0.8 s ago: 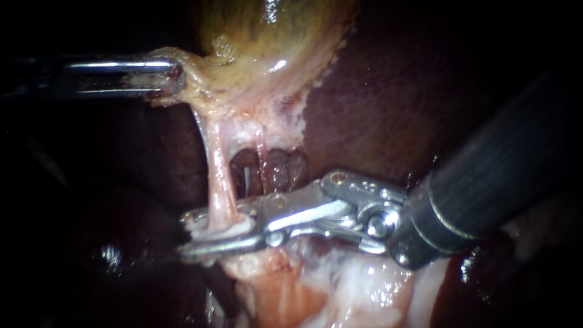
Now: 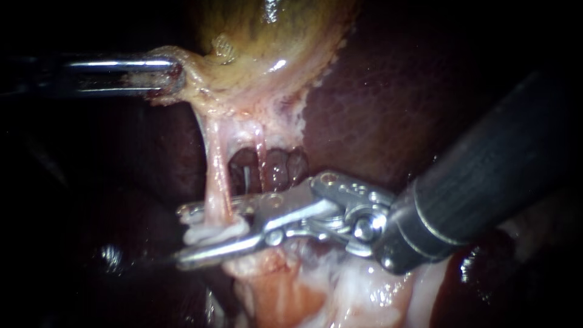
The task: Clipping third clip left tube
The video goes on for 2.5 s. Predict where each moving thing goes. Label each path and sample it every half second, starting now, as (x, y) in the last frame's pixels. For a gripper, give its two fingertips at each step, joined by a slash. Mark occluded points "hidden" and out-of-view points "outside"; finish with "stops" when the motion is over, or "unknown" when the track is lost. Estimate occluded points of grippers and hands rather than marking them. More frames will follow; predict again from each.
white surgical clip: (215, 232) (217, 193) (212, 158) (209, 142) (207, 139) (206, 137)
pink tissue tube: (219, 182) (222, 171) (227, 159) stops
right gripper: (177, 263)/(179, 213) (172, 221)/(177, 172) (168, 184)/(174, 137) (167, 164)/(171, 125) (168, 153)/(170, 128) (169, 144)/(169, 130)

